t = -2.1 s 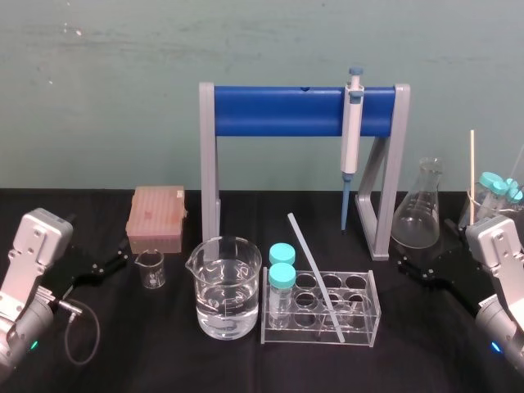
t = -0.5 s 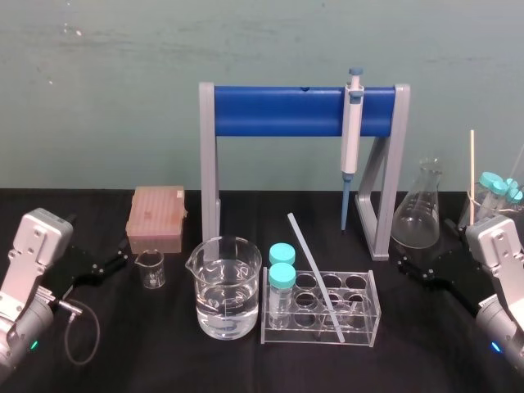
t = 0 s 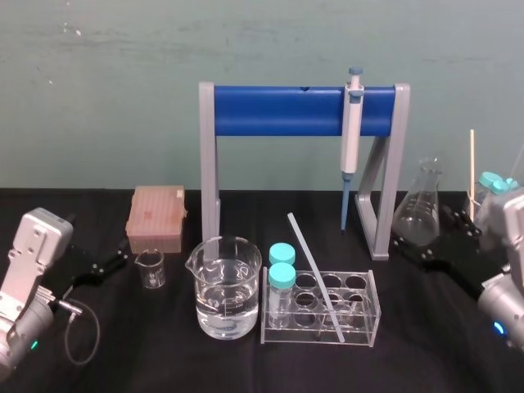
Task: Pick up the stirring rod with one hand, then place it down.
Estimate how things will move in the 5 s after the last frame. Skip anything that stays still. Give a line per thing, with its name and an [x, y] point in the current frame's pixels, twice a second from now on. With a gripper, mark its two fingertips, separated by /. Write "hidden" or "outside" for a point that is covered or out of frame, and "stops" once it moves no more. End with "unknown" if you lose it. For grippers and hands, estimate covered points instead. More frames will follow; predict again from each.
white stirring rod: [316, 278] [316, 278] [316, 278] [316, 278] [316, 278] [316, 278] [317, 278] [319, 268] [331, 249] [354, 199] [371, 143]
robot's right gripper: [393, 227]/[438, 208] [323, 224]/[359, 204] [290, 254]/[324, 227] [277, 250]/[310, 224] [273, 250]/[306, 224] [278, 245]/[301, 228] [289, 240]/[295, 234] [293, 232]/[296, 229] [313, 220]/[317, 217] [351, 140]/[355, 138] [372, 93]/[376, 90]

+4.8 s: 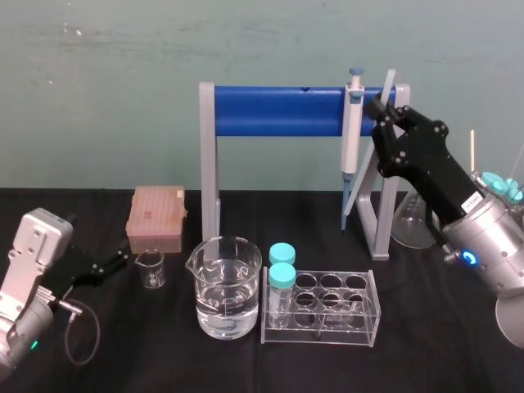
white stirring rod: [370, 143] [372, 143] [373, 144] [372, 145] [370, 146] [369, 148] [368, 150] [357, 193] [345, 227] [338, 243] [331, 256]
robot's right gripper: [370, 97]/[374, 95] [372, 95]/[376, 92] [371, 99]/[375, 96] [369, 100]/[373, 97] [367, 101]/[371, 98] [366, 103]/[370, 100] [366, 105]/[370, 102] [350, 146]/[353, 144] [335, 191]/[338, 189] [320, 200]/[323, 198] [312, 219]/[315, 217]

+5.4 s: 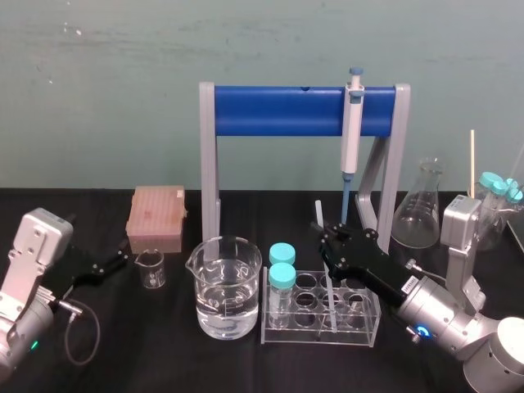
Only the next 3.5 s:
white stirring rod: [326, 266] [325, 268] [324, 270] [320, 273] stops
robot's right gripper: [310, 224]/[313, 222] [308, 228]/[310, 225] [307, 229]/[310, 226] [299, 231]/[314, 219] [296, 232]/[325, 209] [418, 191]/[467, 187] [432, 198]/[481, 196] [432, 197]/[481, 195]

